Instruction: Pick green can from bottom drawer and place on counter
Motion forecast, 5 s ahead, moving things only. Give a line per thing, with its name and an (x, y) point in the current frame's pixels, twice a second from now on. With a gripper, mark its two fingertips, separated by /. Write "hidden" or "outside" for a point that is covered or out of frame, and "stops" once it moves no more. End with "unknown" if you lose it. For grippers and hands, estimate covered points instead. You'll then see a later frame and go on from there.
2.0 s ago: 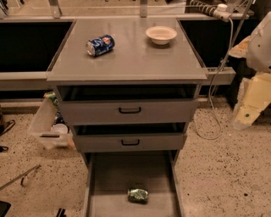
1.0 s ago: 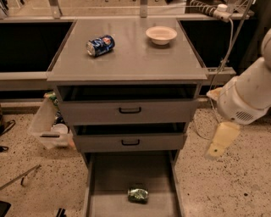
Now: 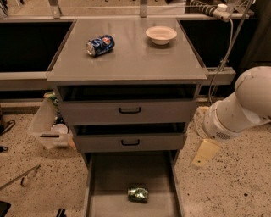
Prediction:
robot gripper: (195, 166)/(199, 109) (180, 176)/(189, 124) (170, 184)/(180, 137) (162, 191)/(174, 149) (154, 198)/(167, 161) (147, 200)/(161, 165) (141, 203)/(155, 169) (137, 204)/(151, 175) (134, 207)/(148, 179) (131, 210)/(144, 184) (131, 207)/(141, 189)

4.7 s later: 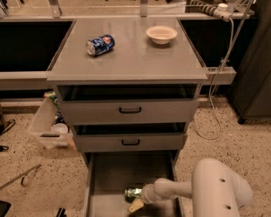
green can: (135, 194) (134, 197) (135, 194) (139, 183) (147, 162) (144, 165) (144, 165) (148, 157) (151, 140) (151, 130) (149, 116)
robot gripper: (130, 211)/(143, 186) (131, 206)/(139, 190) (133, 200)/(139, 189) (136, 190)/(143, 178) (144, 169)/(152, 157) (143, 173)/(149, 160) (143, 173)/(149, 160) (147, 165)/(153, 151) (150, 149)/(155, 135) (150, 140)/(155, 125) (148, 126)/(154, 109)

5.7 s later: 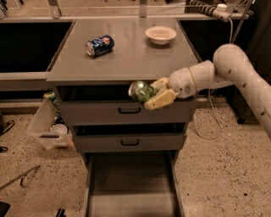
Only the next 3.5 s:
green can: (145, 95) (140, 75) (135, 55) (138, 52) (141, 49) (143, 47) (143, 46) (143, 44)
robot gripper: (146, 106)/(151, 86) (140, 86)/(146, 65) (135, 66)/(141, 45) (137, 63)/(143, 44) (139, 59)/(146, 43) (141, 57)/(147, 42) (141, 60)/(151, 39) (142, 65)/(155, 34)

